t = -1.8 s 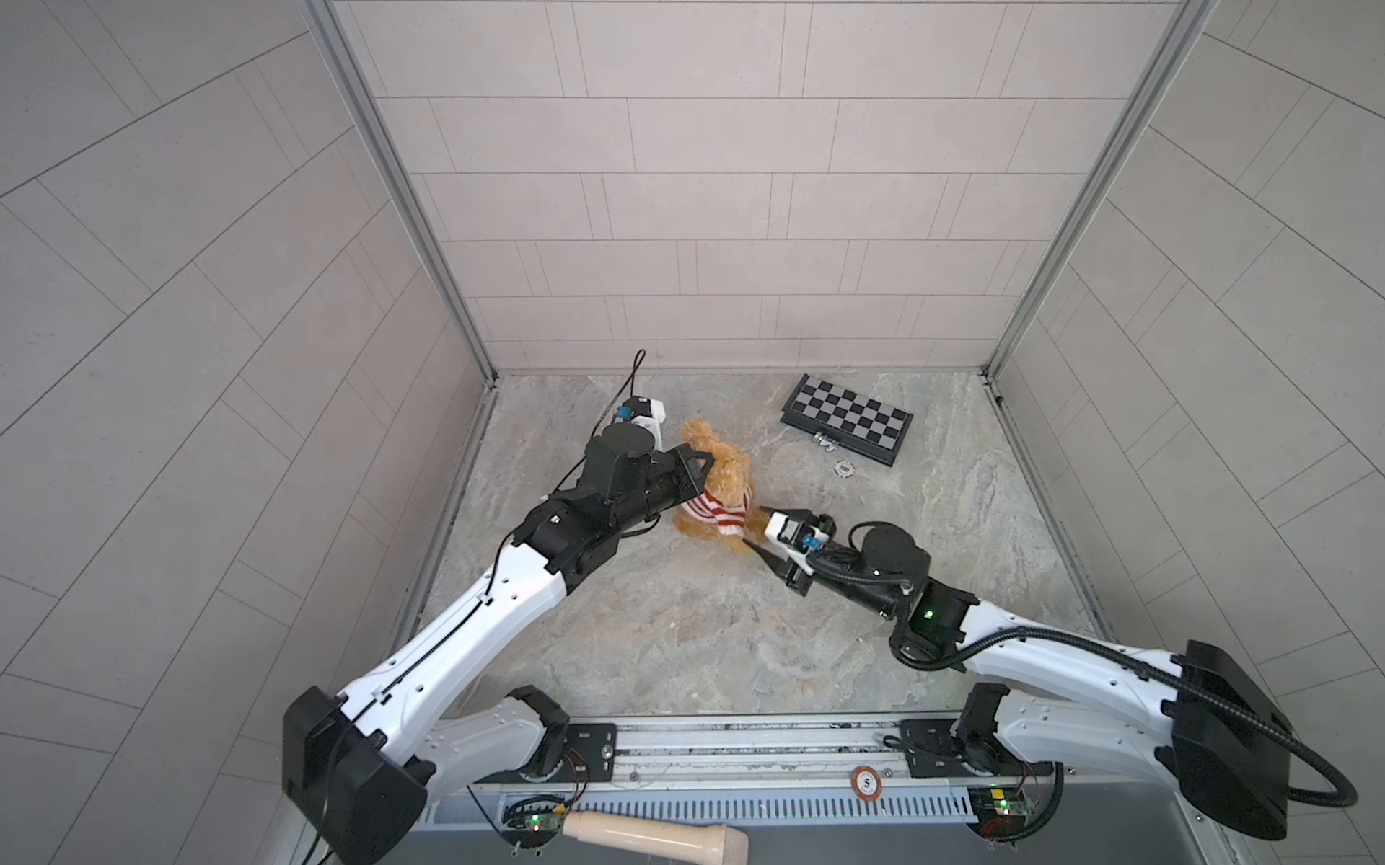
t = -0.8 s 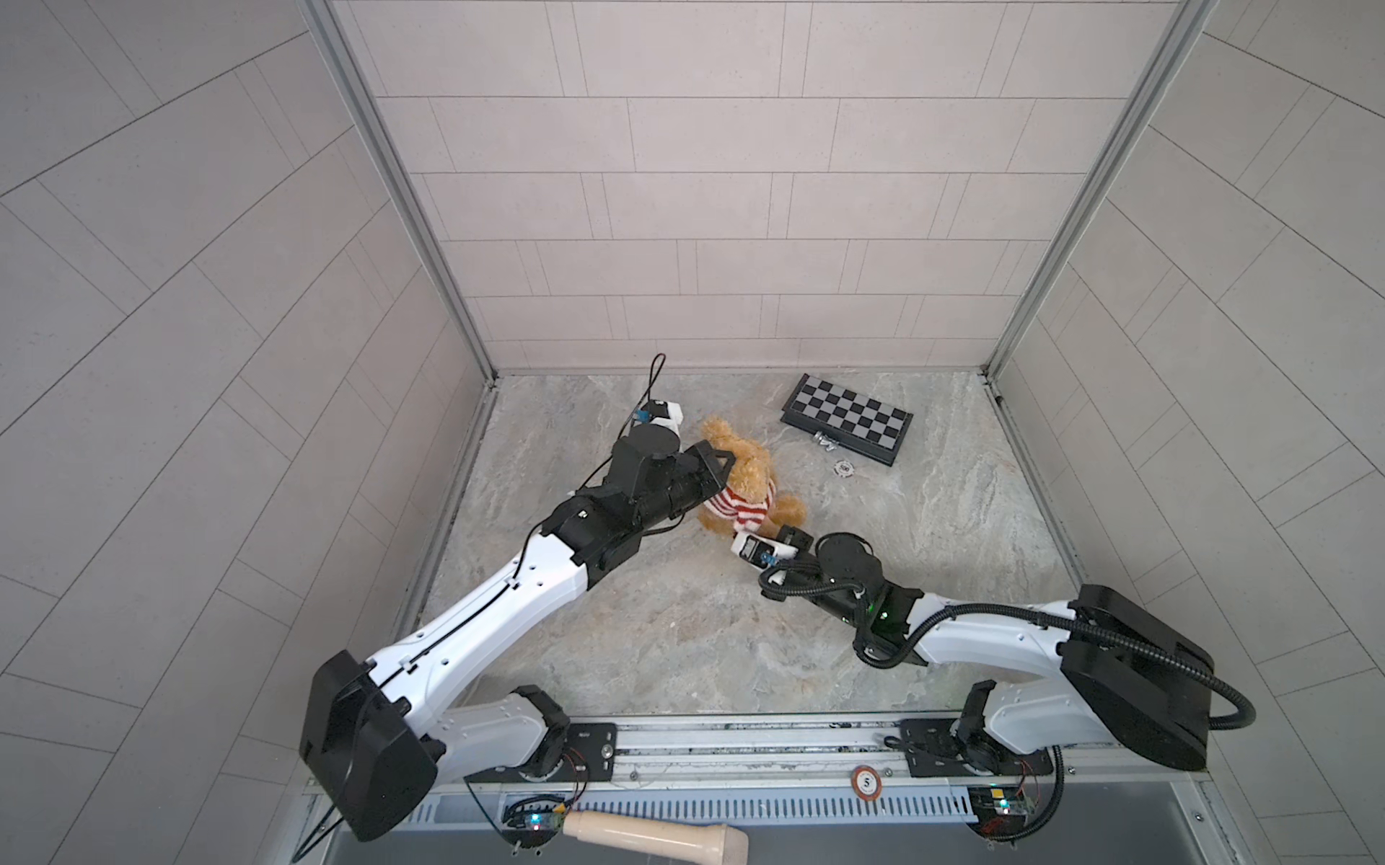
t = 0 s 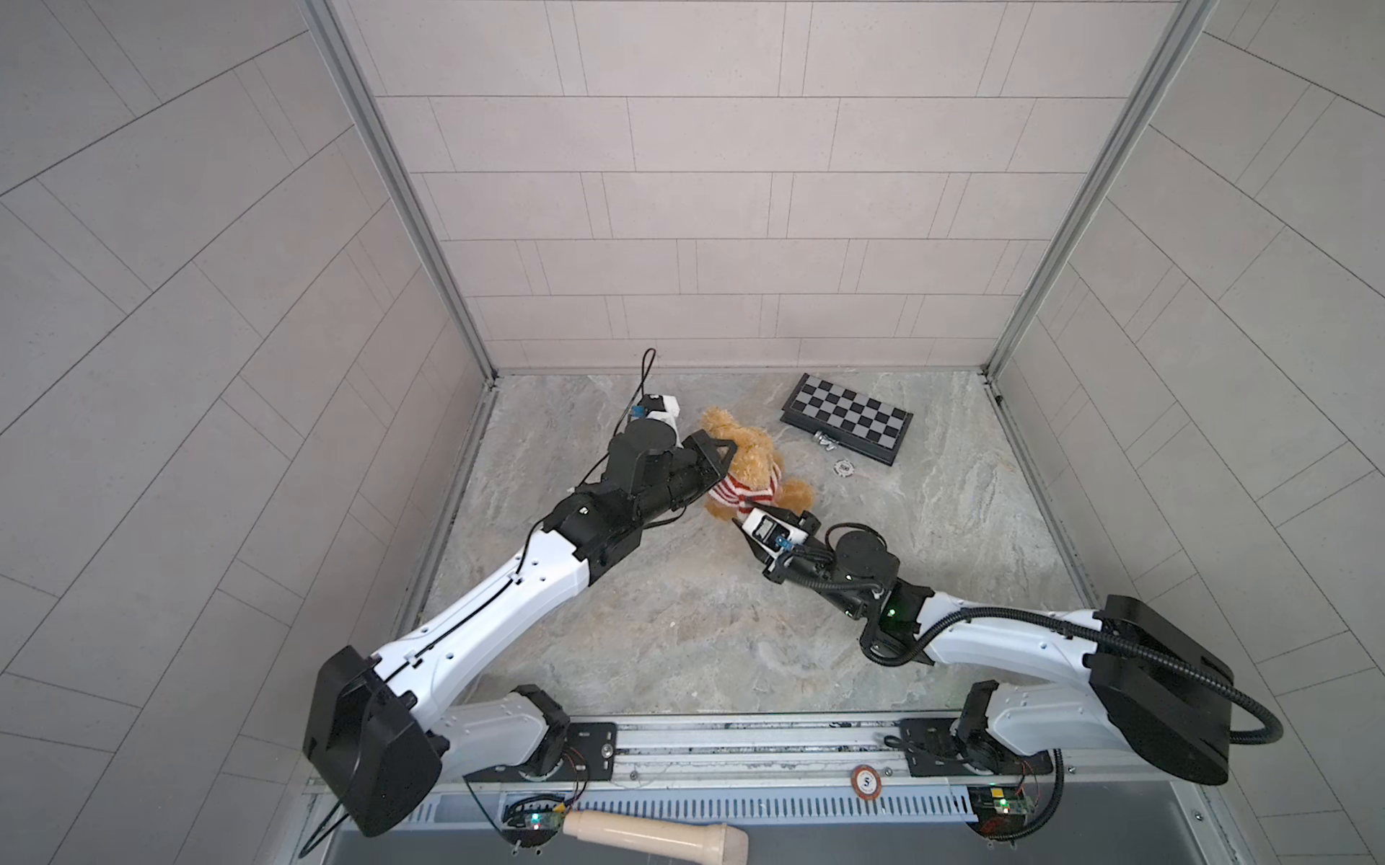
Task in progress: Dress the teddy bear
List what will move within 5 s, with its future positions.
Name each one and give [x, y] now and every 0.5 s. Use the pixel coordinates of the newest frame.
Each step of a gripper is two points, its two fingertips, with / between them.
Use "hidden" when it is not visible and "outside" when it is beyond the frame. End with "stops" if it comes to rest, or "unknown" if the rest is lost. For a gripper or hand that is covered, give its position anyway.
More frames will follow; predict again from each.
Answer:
tan teddy bear: [747, 471] [748, 473] [749, 476] [753, 480] [757, 500] [761, 558] [748, 576] [738, 582] [744, 591] [751, 600] [747, 608]
red and white striped sweater: [742, 493] [746, 497] [747, 505] [748, 511] [747, 530] [739, 578] [720, 591] [706, 594] [715, 597] [724, 601] [736, 591]
left gripper: [736, 443]/[731, 452] [741, 445]/[737, 453] [746, 448]/[742, 457] [757, 452]/[754, 460] [768, 474]/[764, 482] [777, 537]/[768, 545] [767, 559]/[758, 567] [760, 571]/[752, 580] [756, 580]/[747, 589] [751, 588]/[742, 596] [750, 576]/[742, 584]
right gripper: [742, 500]/[734, 519] [751, 515]/[743, 526] [754, 526]/[746, 536] [778, 517]/[762, 545] [801, 509]/[780, 552] [811, 509]/[793, 558] [796, 524]/[779, 578] [788, 537]/[770, 592] [788, 539]/[768, 600] [787, 542]/[766, 607] [777, 558]/[771, 592]

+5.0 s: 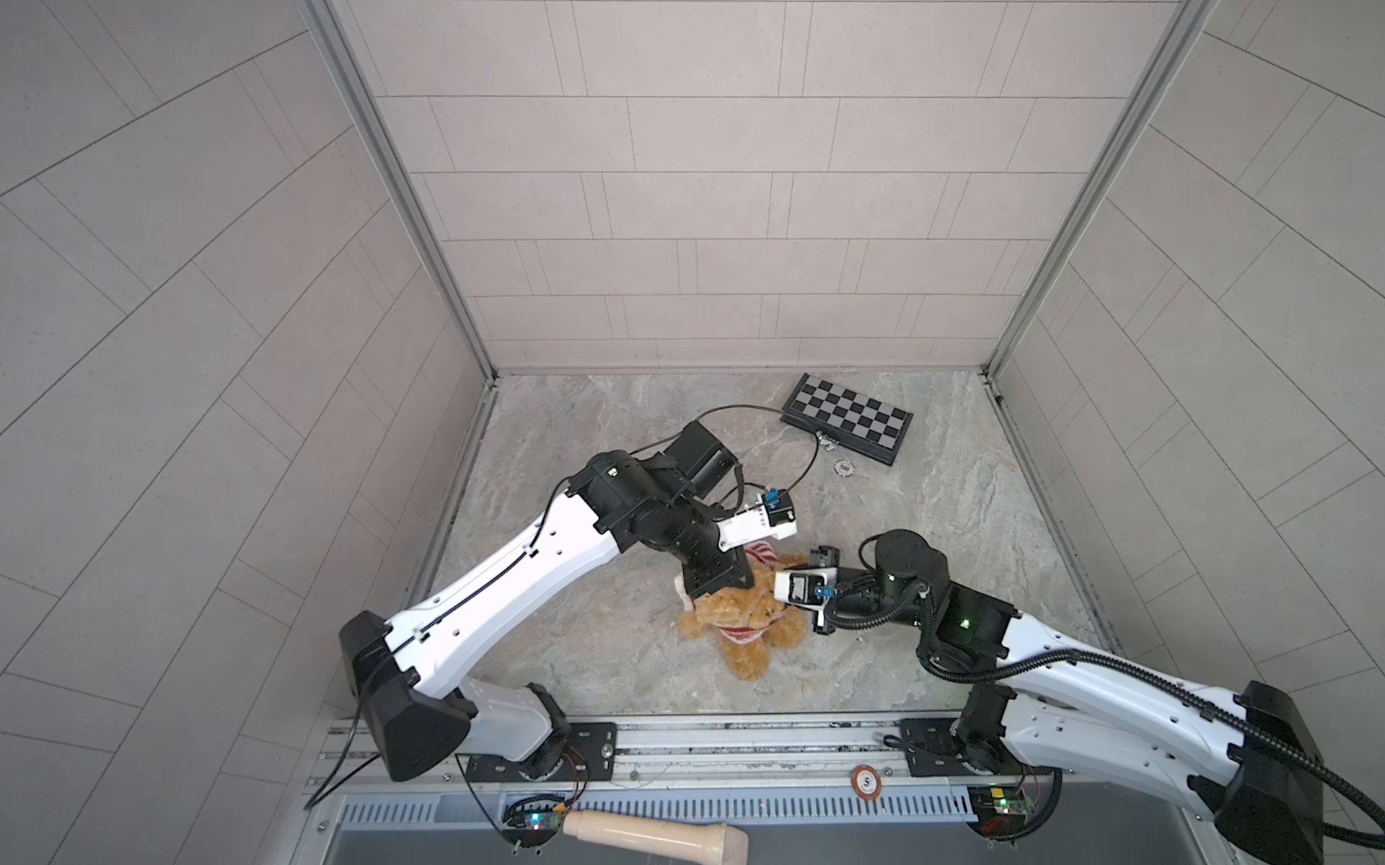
tan teddy bear: [747, 612] [750, 551] [751, 535] [758, 543] [768, 521] [766, 523] [768, 514] [767, 511] [774, 514] [780, 516] [785, 522]
red and white striped sweater: [736, 595] [743, 546] [747, 535] [753, 545] [760, 523] stops
left gripper: [753, 580]/[744, 588] [713, 520]/[710, 527] [715, 493]/[713, 512] [725, 505]/[722, 529] [719, 520]/[716, 531] [734, 513]/[732, 519] [728, 502]/[728, 509] [729, 496]/[729, 502] [720, 497]/[720, 504] [710, 499]/[710, 506] [716, 524]/[716, 531]
right gripper: [777, 560]/[770, 595] [784, 524]/[783, 551] [787, 513]/[787, 539] [791, 514]/[793, 540] [802, 506]/[803, 532] [802, 510]/[802, 535] [809, 501]/[807, 527] [808, 499]/[808, 525] [815, 496]/[815, 523] [821, 494]/[821, 522] [820, 486]/[819, 517]

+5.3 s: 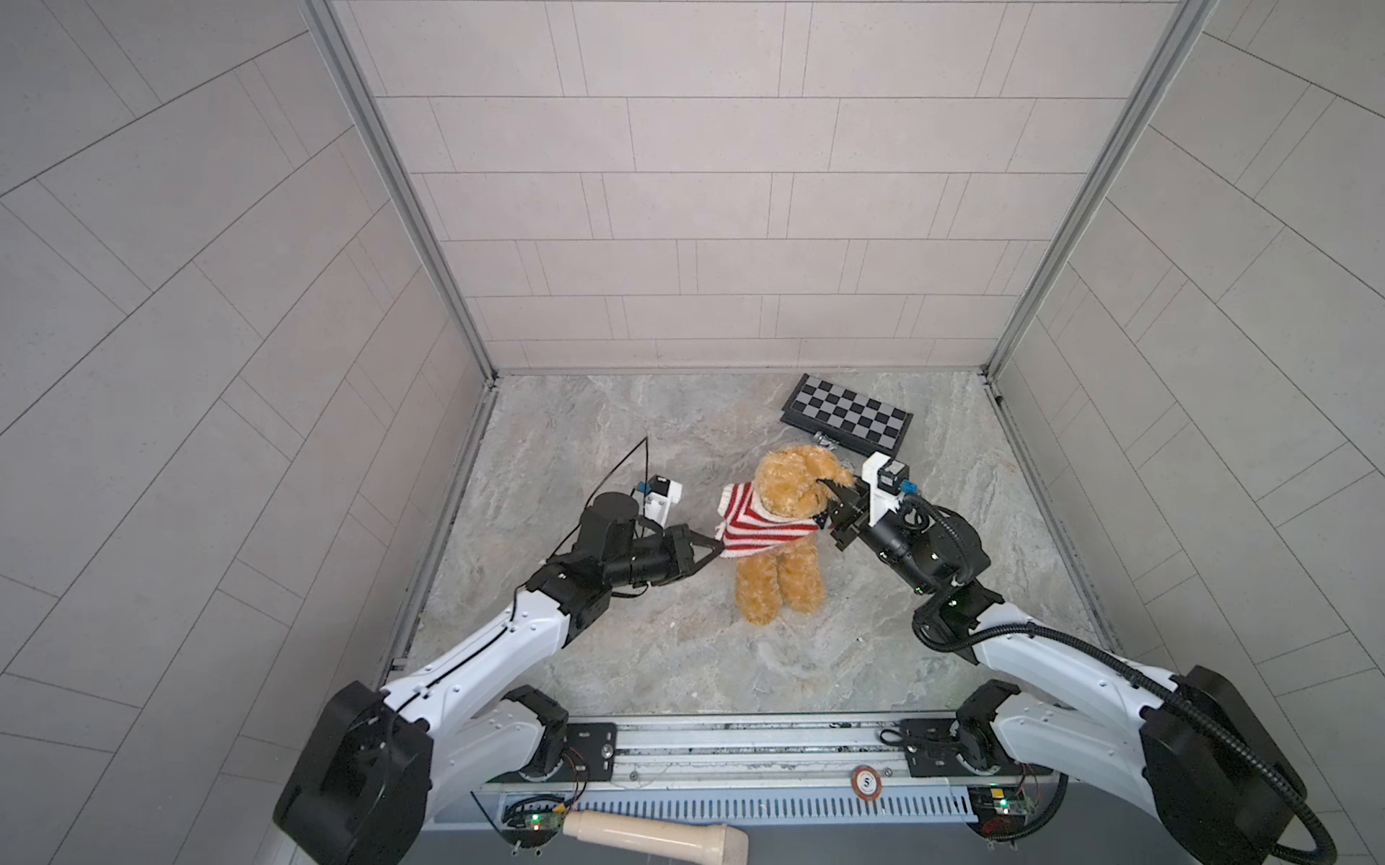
tan teddy bear: [788, 525] [797, 535] [809, 533] [806, 521] [770, 488] [762, 514] [757, 524] [750, 514] [736, 480] stops
red and white striped sweater: [762, 523] [773, 536] [785, 538] [780, 528] [749, 484] [745, 516] [740, 530] [733, 520] [719, 491] stops
left gripper: [723, 543]/[723, 549] [741, 562]/[741, 568] [766, 571]/[766, 578] [776, 579]/[775, 586] [747, 547]/[758, 567] [717, 502]/[743, 533] [744, 481]/[759, 501] [733, 462]/[742, 481] [710, 445]/[708, 454] stops
right gripper: [818, 480]/[816, 515] [818, 482]/[816, 519] [824, 475]/[825, 513] [818, 475]/[818, 511] [794, 465]/[791, 498] [783, 480]/[788, 509] [773, 484]/[783, 512] [768, 476]/[777, 502] [779, 469]/[775, 482] [775, 452]/[766, 468] [760, 449]/[751, 467]

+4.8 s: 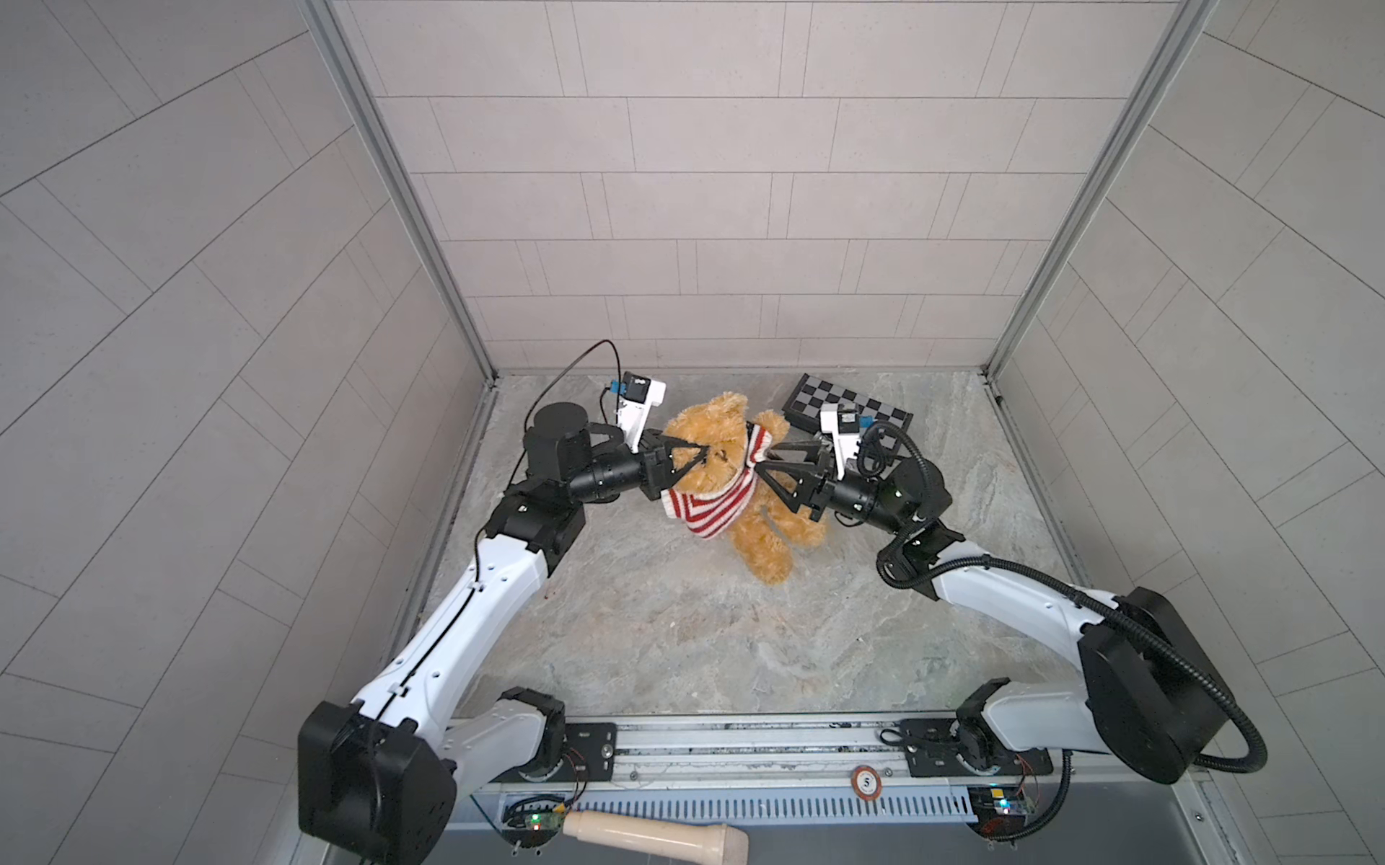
tan teddy bear: [736, 476] [728, 476] [723, 478] [723, 474] [723, 489] [719, 490] [715, 488] [711, 498] [717, 525] [720, 545] [722, 561]
red and white striped sweater: [716, 493] [708, 493] [706, 497] [711, 492] [719, 500] [720, 501] [714, 501] [709, 505] [716, 532] [721, 551] [723, 566]
left gripper: [708, 445]/[706, 454] [704, 445]/[701, 454] [699, 450]/[697, 458] [704, 450]/[702, 458] [699, 467]/[696, 476] [697, 467]/[695, 476] [689, 464]/[687, 473] [687, 474]/[684, 481] [689, 497]/[687, 505] [693, 512]/[691, 520] [697, 524]/[695, 533]
right gripper: [764, 448]/[755, 467] [754, 452]/[745, 467] [744, 454]/[738, 467] [750, 460]/[743, 471] [773, 454]/[774, 461] [776, 465]/[774, 473] [777, 466]/[773, 475] [801, 453]/[789, 467] [800, 477]/[796, 486] [799, 499]/[797, 507] [799, 517]/[798, 528]

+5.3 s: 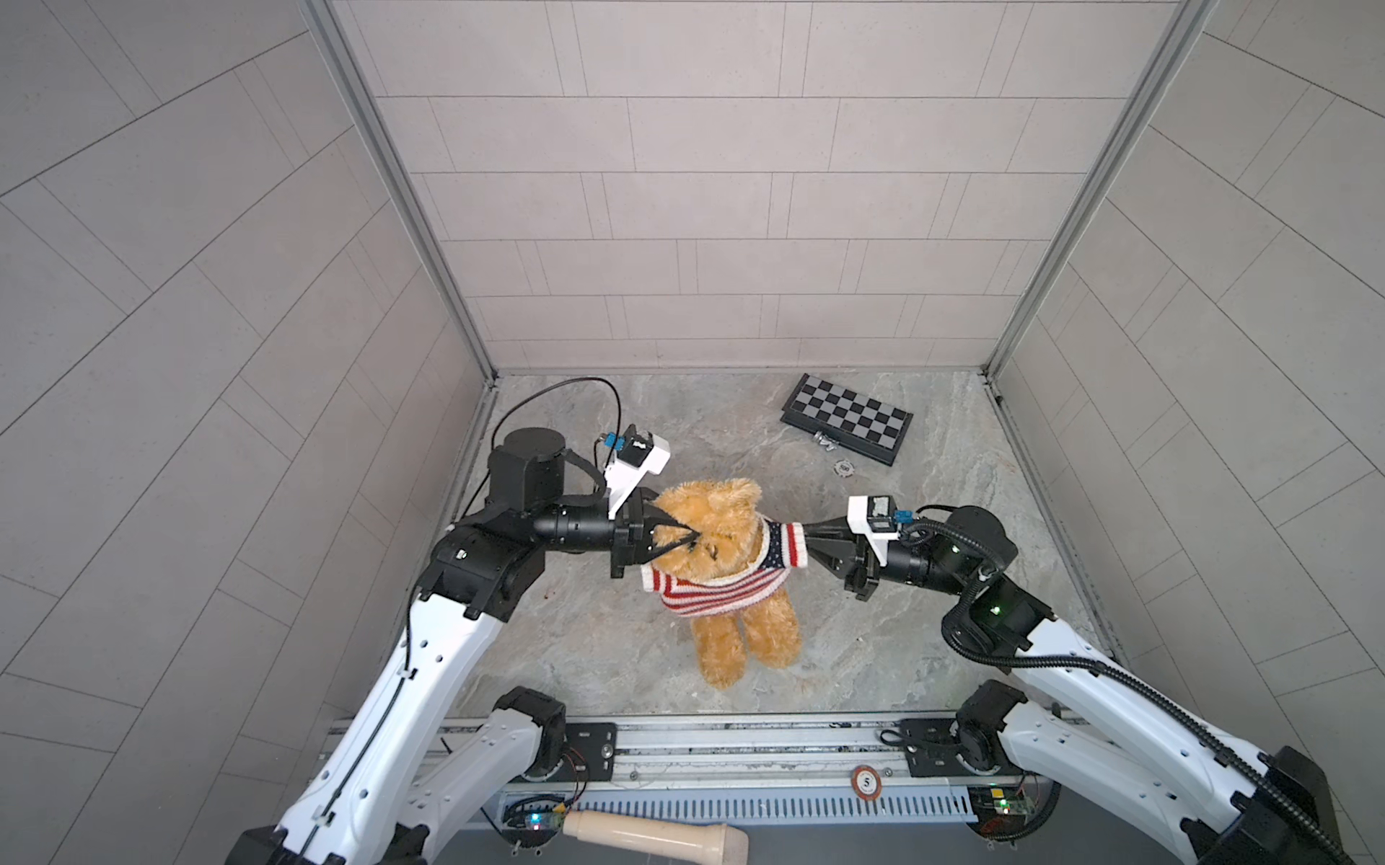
tan teddy bear: [723, 571] [717, 569] [704, 540] [711, 539] [726, 552] [742, 564] [760, 507] [764, 509] [766, 500] stops
red and white striped sweater: [725, 575] [715, 578] [701, 549] [710, 549] [728, 565] [747, 580] [753, 513] [755, 513] [757, 504] stops
left gripper: [699, 532]/[697, 541] [701, 530]/[698, 537] [696, 503]/[694, 509] [711, 505]/[709, 512] [733, 520]/[731, 528] [755, 536]/[753, 545] [685, 482]/[685, 489] [699, 497]/[699, 508] [695, 489]/[695, 497] [708, 471]/[706, 482] [714, 478]/[714, 489]
right gripper: [799, 528]/[799, 541] [778, 531]/[781, 562] [804, 497]/[782, 548] [804, 501]/[783, 549] [788, 524]/[783, 560] [773, 547]/[783, 571] [794, 496]/[802, 523] [804, 498]/[808, 520] [811, 489]/[816, 513] stops

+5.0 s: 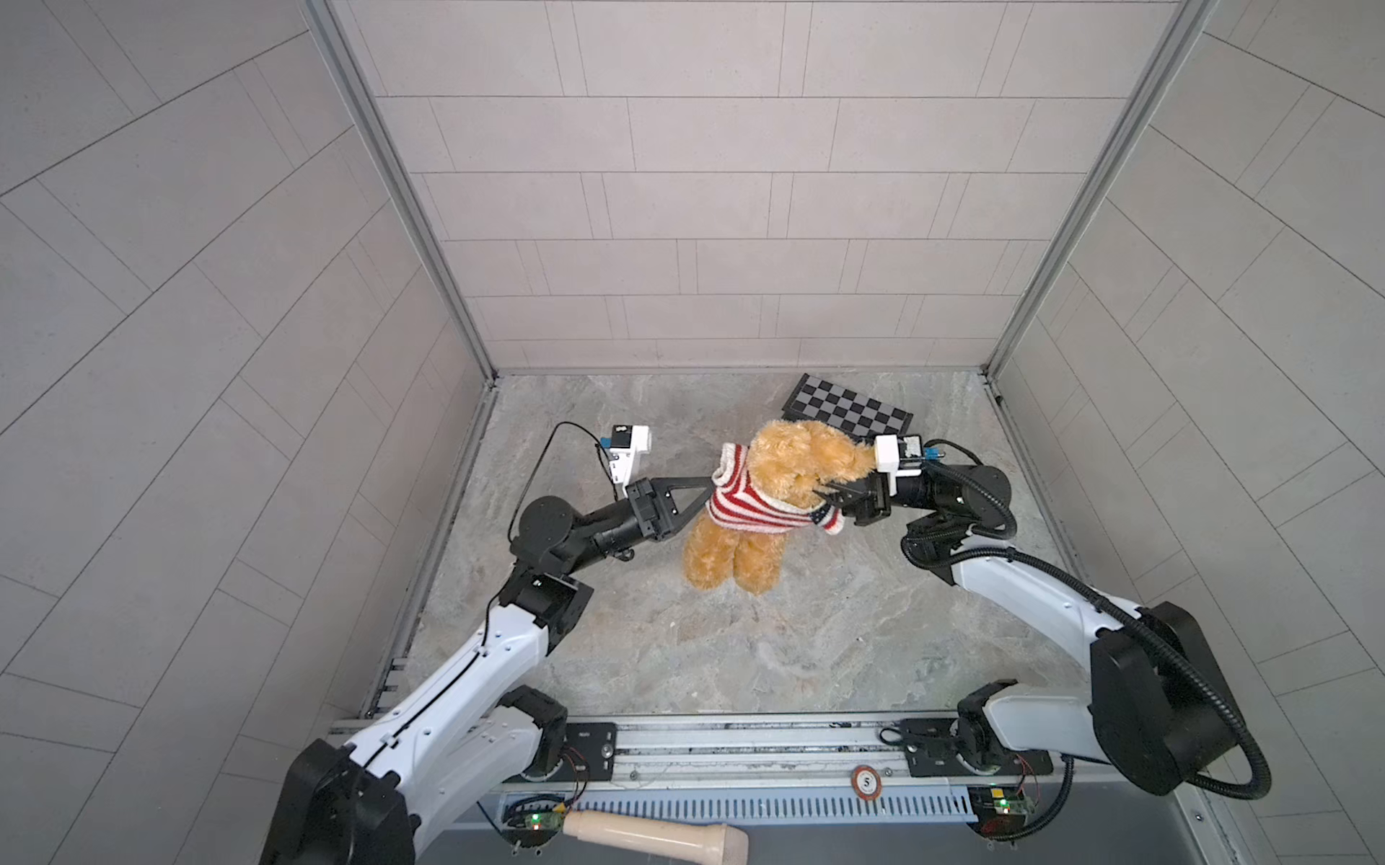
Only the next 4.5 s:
left gripper: [714, 478]/[714, 489] [711, 509]/[711, 517] [719, 526]/[718, 534] [696, 534]/[696, 541] [688, 518]/[688, 526] [700, 508]/[700, 518] [716, 509]/[716, 520] [724, 501]/[724, 512] [718, 496]/[718, 507] [720, 490]/[720, 501]

